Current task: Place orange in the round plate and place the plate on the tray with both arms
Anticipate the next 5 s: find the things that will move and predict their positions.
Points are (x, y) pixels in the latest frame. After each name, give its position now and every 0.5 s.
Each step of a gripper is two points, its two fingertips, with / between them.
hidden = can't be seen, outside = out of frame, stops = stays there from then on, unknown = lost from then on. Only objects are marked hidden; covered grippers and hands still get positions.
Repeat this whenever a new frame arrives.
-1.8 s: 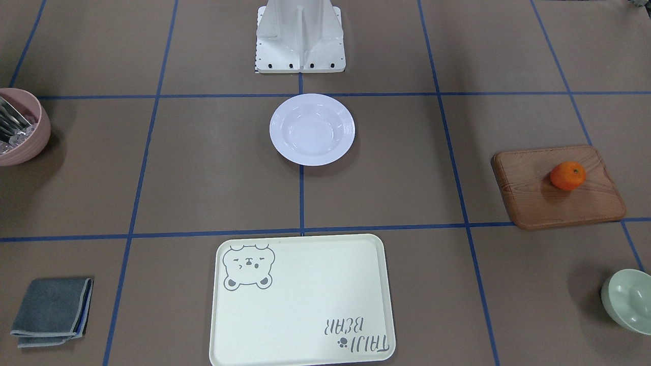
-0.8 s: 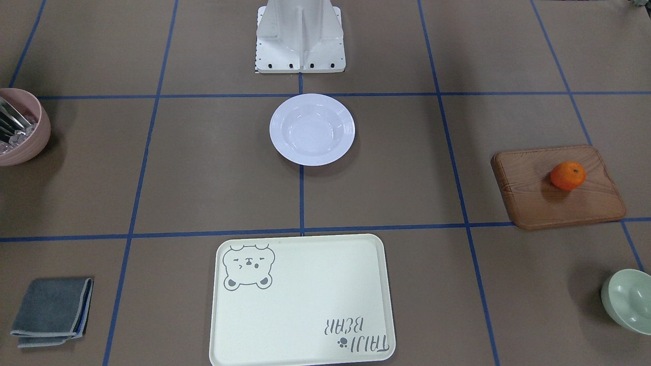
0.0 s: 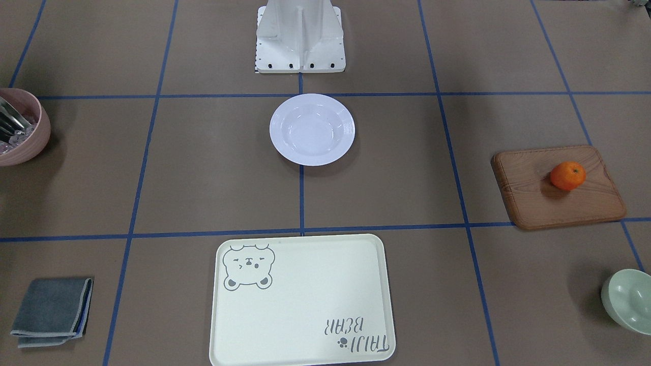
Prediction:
orange: (568, 176) (568, 176) (568, 176) (568, 176) (568, 176) (569, 177) (570, 178) (555, 173) (512, 163) (430, 146) (348, 130)
robot's left gripper: outside outside (635, 150)/(598, 145) (614, 163)/(577, 160) (603, 173)/(567, 170) (594, 179)/(559, 176) (582, 185)/(555, 183) (567, 181)/(541, 176) (530, 172)/(503, 171) (437, 158)/(410, 160) (354, 132)/(328, 138)
robot's right gripper: outside outside (29, 162)/outside (51, 164)/(11, 171) (62, 162)/(23, 169) (64, 161)/(25, 168) (64, 162)/(25, 168) (67, 161)/(28, 169) (86, 158)/(51, 166) (115, 158)/(86, 162) (129, 158)/(101, 162)

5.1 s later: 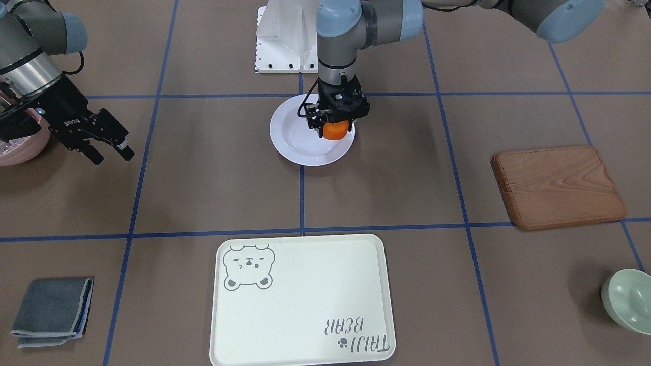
orange: (335, 127) (327, 128) (320, 128) (312, 129) stops
robot's left gripper: (348, 132)/(322, 138) (327, 132)/(302, 137) (327, 135)/(295, 141) (341, 127)/(306, 131) (434, 154)/(394, 156) (547, 169)/(501, 168) outside/(605, 157) outside outside outside outside
robot's right gripper: (130, 158)/(102, 162) (135, 157)/(106, 162) (139, 157)/(112, 161) (148, 147)/(122, 152) (180, 136)/(159, 142) (224, 117)/(206, 123) (246, 98)/(230, 105) (268, 95)/(254, 100) (284, 99)/(268, 102) (289, 105)/(276, 107) (292, 111)/(280, 112)

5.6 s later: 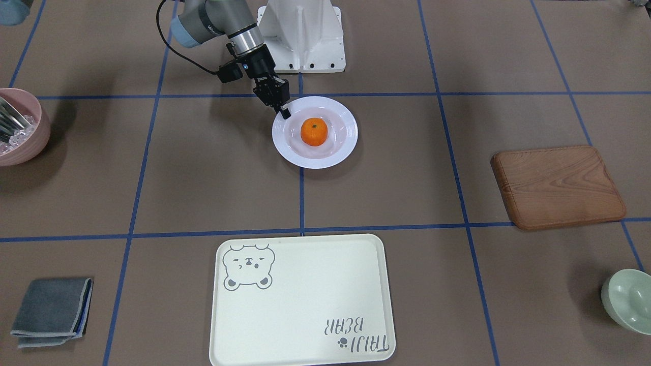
orange: (314, 131) (318, 138) (326, 149) (337, 165) (341, 191) (332, 240) (322, 289) (315, 325) (311, 317) stops
white round plate: (315, 132) (318, 137) (322, 145) (328, 156) (329, 178) (322, 226) (316, 274) (311, 310) stops
robot's right gripper: (287, 118)/(283, 118) (289, 119)/(286, 119) (291, 121)/(290, 121) (297, 124)/(297, 125) (294, 157)/(294, 158) (289, 240)/(289, 239) (286, 274)/(285, 274) (292, 266)/(292, 264) (312, 238)/(289, 231) (303, 222)/(266, 215) (230, 215)/(186, 215)

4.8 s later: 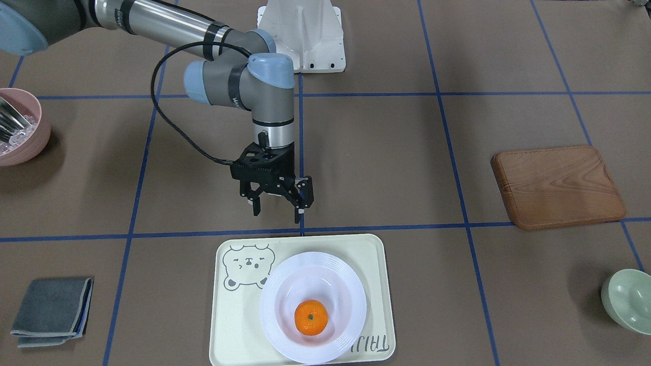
robot's right gripper: (267, 216)/(227, 213) (149, 211)/(97, 218) outside outside outside outside outside outside stops

